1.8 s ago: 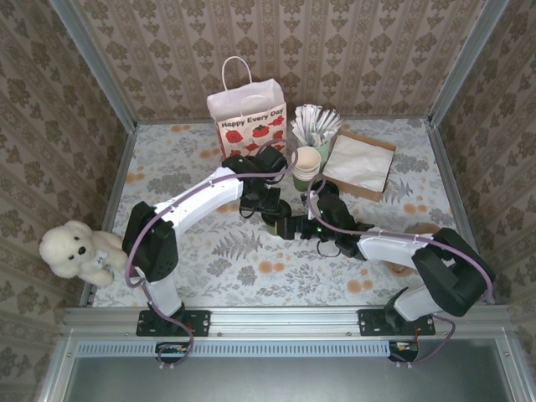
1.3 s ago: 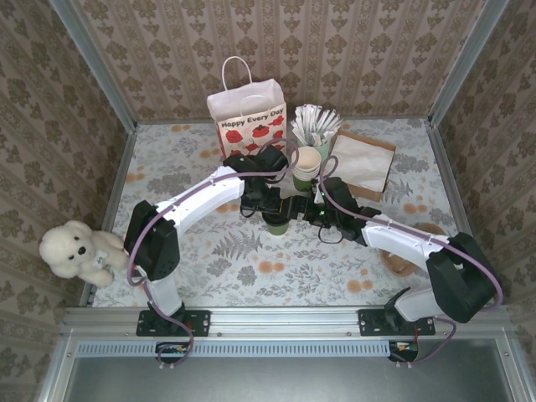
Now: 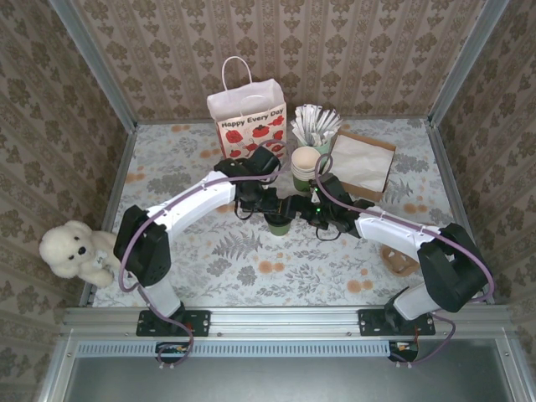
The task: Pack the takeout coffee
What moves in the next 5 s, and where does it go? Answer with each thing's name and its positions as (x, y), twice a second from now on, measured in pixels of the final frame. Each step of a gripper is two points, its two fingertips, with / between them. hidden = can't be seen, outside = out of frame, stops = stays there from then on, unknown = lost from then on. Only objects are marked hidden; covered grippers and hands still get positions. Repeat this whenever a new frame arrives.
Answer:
green coffee cup with black lid: (278, 218) (278, 218) (278, 218) (278, 218) (279, 217) (287, 219) (317, 217) (354, 199) (353, 179) (342, 163) (340, 161)
cardboard tray of white napkins: (358, 165) (358, 165) (358, 165) (358, 165) (358, 165) (358, 165) (358, 165) (358, 162) (360, 154) (362, 145) (363, 143)
robot's left gripper: (266, 209)/(270, 209) (255, 207)/(264, 206) (215, 216)/(243, 207) (223, 224)/(251, 216) (223, 224)/(251, 216) (224, 225)/(252, 217) (225, 218)/(253, 210) (229, 204)/(256, 196) (225, 194)/(253, 185) (213, 184)/(240, 172) (210, 163)/(237, 149)
robot's right gripper: (283, 209)/(305, 217) (282, 209)/(304, 217) (277, 208)/(301, 214) (267, 210)/(294, 213) (267, 213)/(295, 215) (268, 212)/(291, 213) (311, 216)/(333, 219) (348, 189)/(368, 199) (347, 164)/(365, 175) (333, 152)/(352, 164) (331, 151)/(354, 164)

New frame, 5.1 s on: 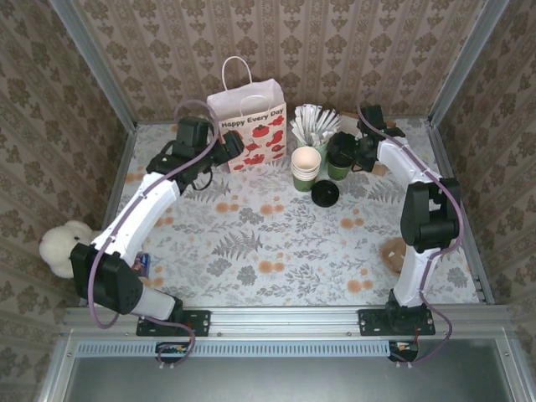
paper bag with red print: (249, 126) (249, 126) (249, 126) (247, 137) (244, 151) (242, 164) (255, 191) stops
brown cardboard cup carrier: (412, 249) (412, 249) (412, 249) (412, 249) (412, 249) (412, 249) (410, 247) (394, 241) (363, 230) (360, 229) (353, 231)
robot's left gripper: (209, 157)/(235, 144) (196, 124)/(221, 111) (206, 111)/(218, 106) (207, 112)/(215, 109) (209, 117)/(209, 117) (201, 149)/(201, 149) (214, 184)/(222, 179) (182, 187)/(208, 170) (185, 188)/(211, 172) (198, 184)/(222, 170) (217, 187)/(241, 177)
robot's right gripper: (332, 150)/(356, 163) (348, 152)/(374, 165) (364, 171)/(393, 183) (362, 193)/(391, 206) (361, 192)/(390, 204) (372, 214)/(401, 229) (365, 237)/(393, 252) (342, 236)/(369, 247) (312, 214)/(337, 229) (344, 218)/(372, 226) (330, 227)/(355, 233)

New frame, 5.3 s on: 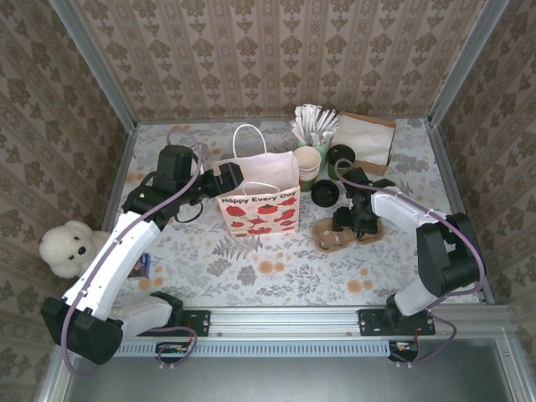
paper bag with red print: (257, 194) (257, 194) (257, 194) (257, 194) (257, 194) (260, 195) (268, 196) (276, 198) stops
brown cardboard cup carrier: (348, 232) (348, 232) (348, 232) (348, 232) (351, 229) (356, 223) (360, 215) (363, 208) (347, 177) (331, 147) (317, 148)
robot's left gripper: (214, 184)/(239, 174) (206, 181)/(233, 171) (204, 181)/(231, 170) (187, 183)/(213, 172) (162, 223)/(186, 202) (188, 246)/(211, 226) (205, 241)/(229, 224) (208, 241)/(234, 225) (186, 180)/(213, 167) (237, 126)/(259, 132) (260, 133)/(264, 135)
robot's right gripper: (339, 229)/(361, 231) (334, 232)/(354, 231) (336, 237)/(356, 235) (339, 236)/(355, 234) (342, 230)/(356, 229) (349, 226)/(364, 226) (350, 223)/(365, 224) (358, 208)/(372, 212) (351, 164)/(364, 169) (329, 132)/(340, 137) (284, 140)/(294, 144)

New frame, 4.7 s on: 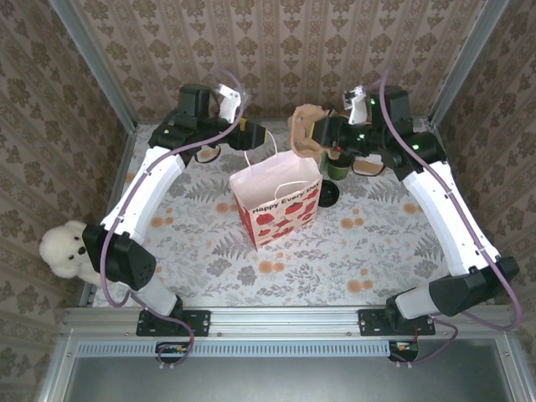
paper bag with red print: (276, 198) (281, 200) (285, 201) (289, 203) (294, 205) (295, 205) (293, 204) stops
brown cardboard cup carrier: (325, 135) (312, 157) (299, 180) (298, 188) (301, 192) (299, 198) (294, 204) (291, 209) stops
robot's left gripper: (251, 126)/(266, 132) (262, 135)/(263, 135) (269, 137)/(269, 137) (282, 145)/(282, 145) (283, 149)/(284, 149) (287, 146)/(287, 146) (281, 140)/(281, 139) (283, 136)/(283, 136) (275, 139)/(278, 139) (248, 155)/(262, 168) (277, 183)/(280, 215)
robot's right gripper: (311, 133)/(321, 137) (279, 149)/(289, 152) (285, 181)/(297, 184) (291, 192)/(305, 194) (300, 192)/(314, 191) (291, 206)/(306, 205) (291, 212)/(304, 207) (290, 216)/(303, 211) (287, 220)/(300, 216) stops

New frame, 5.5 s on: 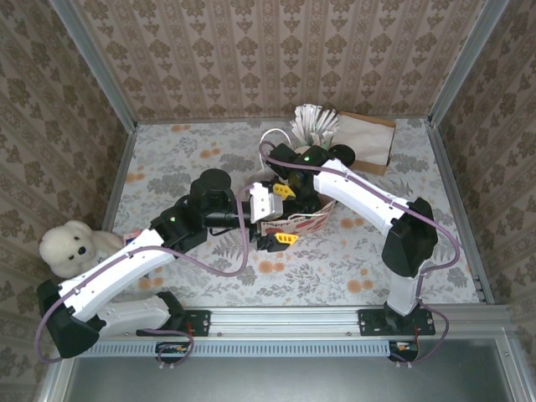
robot's left gripper: (294, 199)/(297, 235) (297, 210)/(298, 223) (297, 217)/(297, 219) (297, 217)/(297, 218) (301, 200)/(303, 212) (300, 201)/(302, 210) (240, 170)/(263, 193) (232, 188)/(254, 188) (240, 191)/(254, 190) (247, 190)/(251, 190) (251, 190)/(251, 190)

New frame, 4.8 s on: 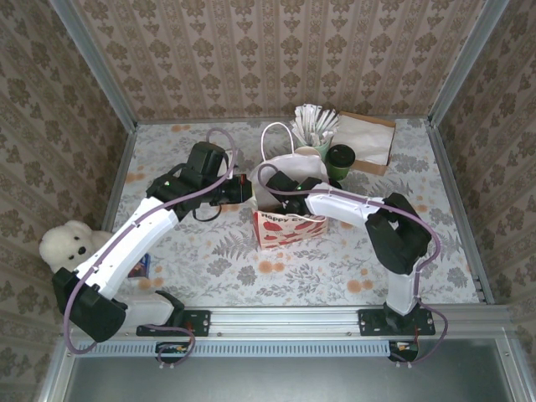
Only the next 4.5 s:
robot's right gripper: (285, 225)/(298, 222) (285, 227)/(298, 223) (282, 227)/(299, 221) (276, 219)/(296, 213) (284, 222)/(288, 221) (284, 224)/(289, 221) (278, 231)/(286, 228) (276, 231)/(286, 227) (282, 237)/(291, 233) (262, 229)/(282, 215)

